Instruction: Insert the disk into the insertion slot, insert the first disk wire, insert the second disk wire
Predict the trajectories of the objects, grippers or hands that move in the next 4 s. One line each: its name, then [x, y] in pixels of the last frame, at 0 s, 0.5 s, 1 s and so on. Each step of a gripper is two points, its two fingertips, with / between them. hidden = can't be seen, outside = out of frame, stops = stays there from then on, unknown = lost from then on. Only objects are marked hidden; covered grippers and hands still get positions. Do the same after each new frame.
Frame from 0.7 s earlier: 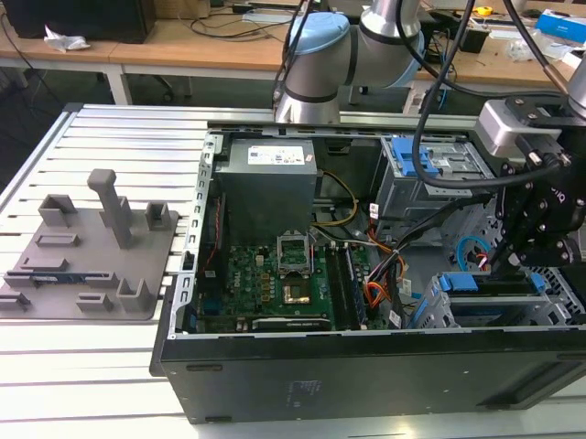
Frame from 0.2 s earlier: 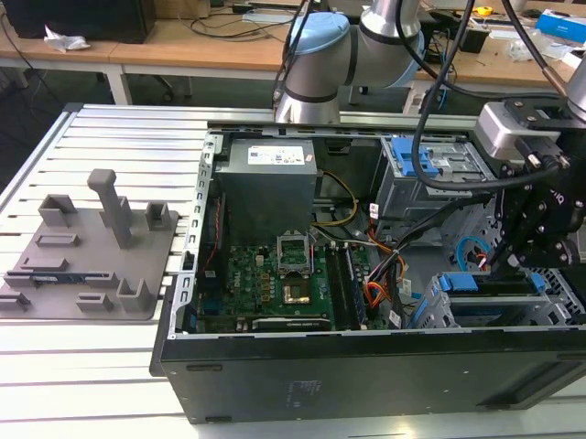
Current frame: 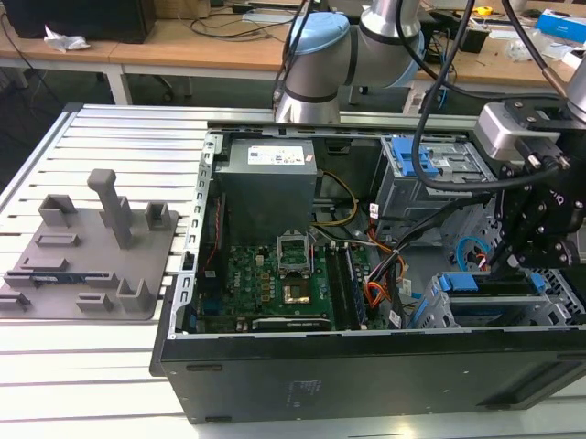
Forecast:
gripper: [496, 263]/[499, 268] [496, 265]/[498, 269] [494, 266]/[497, 271] [493, 268]/[495, 273] [492, 270]/[495, 276] [503, 249]/[511, 265] [513, 235]/[523, 251] [520, 233]/[526, 242] [523, 237]/[523, 237]

